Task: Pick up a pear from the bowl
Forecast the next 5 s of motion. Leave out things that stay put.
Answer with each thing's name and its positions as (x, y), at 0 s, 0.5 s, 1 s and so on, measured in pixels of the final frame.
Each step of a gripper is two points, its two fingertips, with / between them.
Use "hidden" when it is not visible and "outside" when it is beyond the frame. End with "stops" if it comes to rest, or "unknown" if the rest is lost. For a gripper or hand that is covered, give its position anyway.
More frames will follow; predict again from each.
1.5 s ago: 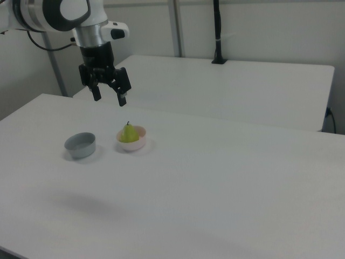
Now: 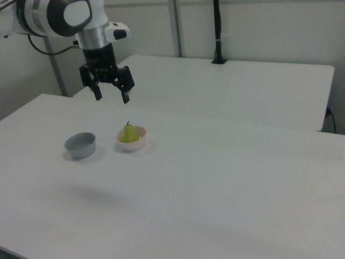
green pear: (129, 135) (129, 135) (129, 135) (129, 135) (129, 135) (129, 135) (129, 135) (128, 134) (128, 128) (132, 117) (139, 109)
gripper: (127, 102)/(101, 99) (130, 110)/(106, 108) (136, 121)/(114, 120) (137, 130)/(117, 129) (139, 134)/(119, 133) (141, 137)/(122, 135) (139, 139)/(124, 138) (136, 139)/(121, 138) (136, 129)/(121, 127) (135, 116)/(121, 113) (147, 111)/(133, 107)

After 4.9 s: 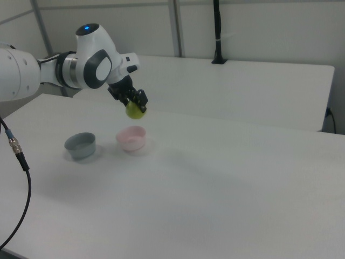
green pear: (135, 108) (158, 113) (170, 120) (180, 128) (185, 133) (186, 136) stops
gripper: (143, 111)/(129, 107) (165, 114)/(150, 110) (186, 120)/(171, 117) (193, 128)/(178, 125) (194, 140)/(180, 137) (195, 139)/(179, 136) (196, 132)/(178, 129) (193, 119)/(174, 116) (172, 109)/(153, 104) (142, 103)/(122, 98) (122, 101)/(100, 95)

